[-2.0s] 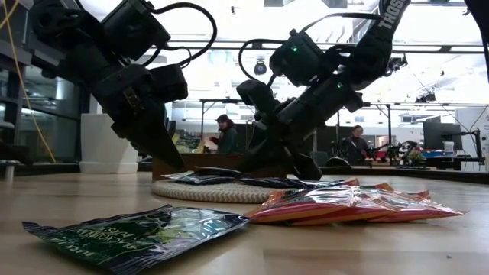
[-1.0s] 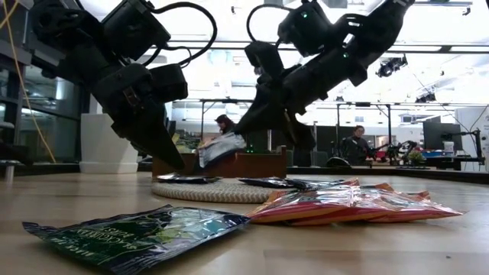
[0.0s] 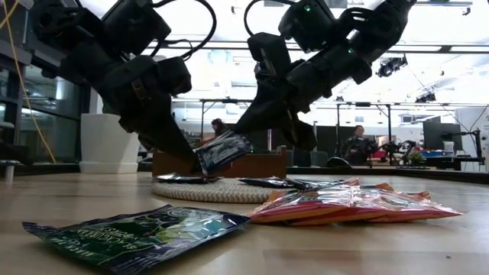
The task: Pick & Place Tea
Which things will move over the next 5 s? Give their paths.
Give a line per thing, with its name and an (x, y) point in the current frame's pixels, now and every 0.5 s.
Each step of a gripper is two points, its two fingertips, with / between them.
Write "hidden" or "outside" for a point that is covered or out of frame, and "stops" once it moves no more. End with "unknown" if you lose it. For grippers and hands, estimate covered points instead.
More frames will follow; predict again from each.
dark purple tea packet: (223, 152) (222, 150) (220, 147) (219, 145) (220, 146) (216, 136) (207, 112) (218, 106) (223, 123) (222, 140) (220, 151)
red tea packet: (224, 155) (222, 156) (221, 157) (221, 158) (224, 163) (224, 176) stops
robot's left gripper: (192, 159)/(192, 156) (193, 163)/(192, 152) (207, 148)/(205, 131) (206, 142)/(206, 138) (206, 141)/(206, 141) (205, 131)/(205, 131) (193, 105)/(193, 105) (211, 100)/(211, 100) (214, 122)/(214, 122) (214, 134)/(214, 134) (212, 148)/(212, 148)
robot's right gripper: (235, 130)/(235, 130) (234, 127)/(234, 127) (232, 124)/(232, 124) (231, 124)/(231, 124) (228, 118)/(230, 122) (228, 104)/(235, 128) (241, 86)/(248, 112) (240, 85)/(247, 111) (287, 81)/(294, 103) (311, 57)/(319, 75) (310, 57)/(318, 75)

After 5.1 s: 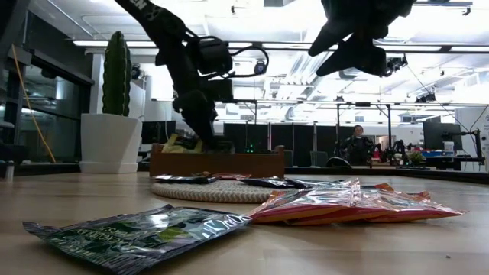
dark purple tea packet: (186, 180) (186, 180) (186, 180) (186, 180) (186, 180) (186, 180) (183, 177) (178, 175) (179, 171) (183, 163) (193, 140)
robot's left gripper: (214, 147)/(214, 147) (215, 144)/(211, 142) (211, 109)/(205, 105) (183, 132)/(173, 127) (146, 144)/(139, 141) (139, 142)/(133, 136) (145, 146)/(140, 140) (147, 169)/(144, 163) (157, 174)/(158, 164) (169, 160)/(169, 159) (173, 158)/(173, 158)
robot's right gripper: (310, 57)/(317, 75) (310, 56)/(317, 74) (311, 58)/(318, 75) (300, 69)/(308, 89) (251, 80)/(258, 99) (219, 124)/(219, 124) (203, 165)/(203, 165) (208, 187)/(208, 187) (211, 191)/(211, 191) (212, 191)/(212, 191) (209, 156)/(209, 156)

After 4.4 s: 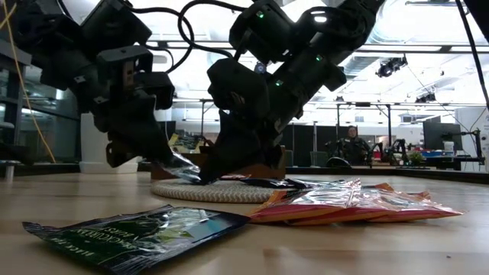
dark purple tea packet: (180, 167) (191, 145) (202, 122) (213, 100) (208, 115) (203, 129) (210, 134) (219, 127) (221, 118) (220, 133) (215, 137)
robot's left gripper: (170, 160)/(170, 158) (172, 160)/(172, 160) (190, 123)/(190, 123) (201, 92)/(201, 92) (200, 87)/(200, 87) (198, 119)/(198, 119) (206, 130)/(206, 130) (222, 107)/(222, 107) (216, 108)/(216, 108) (215, 125)/(215, 125) (209, 128)/(209, 128)
robot's right gripper: (212, 191)/(212, 191) (210, 173)/(210, 173) (220, 98)/(220, 98) (260, 45)/(260, 45) (273, 55)/(273, 55) (274, 55)/(274, 55) (274, 55)/(274, 55) (274, 56)/(274, 56) (276, 58)/(276, 58) (278, 59)/(278, 59) (298, 48)/(298, 48)

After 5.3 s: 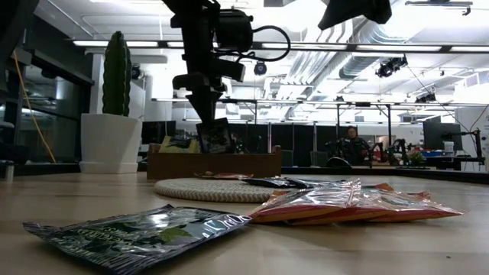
dark purple tea packet: (214, 137) (215, 148) (216, 152) stops
robot's left gripper: (209, 128)/(209, 128) (208, 139)/(208, 139) (212, 138)/(209, 139) (225, 104)/(220, 108) (193, 87)/(188, 86) (144, 101)/(132, 91) (128, 104)/(113, 87) (55, 117)/(39, 85) (4, 192)/outside outside outside
robot's right gripper: (320, 30)/(320, 30) (321, 28)/(321, 28) (322, 26)/(322, 26) (323, 28)/(323, 28) (347, 55)/(347, 56) (338, 57)/(338, 57) (308, 53)/(308, 54) (255, 56)/(255, 56) (231, 107)/(231, 107) (223, 156)/(223, 156) (189, 151)/(189, 151)

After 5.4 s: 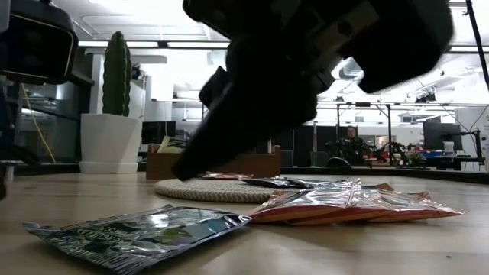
dark purple tea packet: (139, 235) (138, 231) (122, 228) (121, 222) (119, 215) (117, 208) (114, 201) (112, 195) (143, 119) (168, 62) (184, 31)
robot's left gripper: outside outside outside (73, 207)/(91, 150) (39, 229)/(56, 177) (74, 215)/(83, 194) (81, 213)/(81, 213) (79, 188)/(79, 188) (144, 90)/(144, 90) (155, 42)/(155, 42) (166, 25)/(166, 25)
robot's right gripper: (178, 174)/(178, 174) (211, 235)/(211, 235) (206, 249)/(206, 249) (187, 235)/(187, 235) (175, 223)/(175, 223) (166, 214)/(166, 214) (165, 212)/(165, 212) (241, 99)/(241, 99) (320, 27)/(320, 27) outside outside

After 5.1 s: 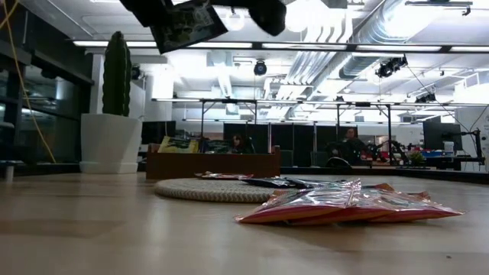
robot's left gripper: (169, 24)/(169, 24) (171, 24)/(171, 24) (171, 24)/(171, 24) (172, 25)/(172, 25) (173, 6)/outside outside outside outside outside outside outside
robot's right gripper: outside/(208, 1) outside/(197, 9) outside/(195, 1) (198, 8)/(198, 8) (198, 11)/(198, 11) outside outside outside outside outside outside

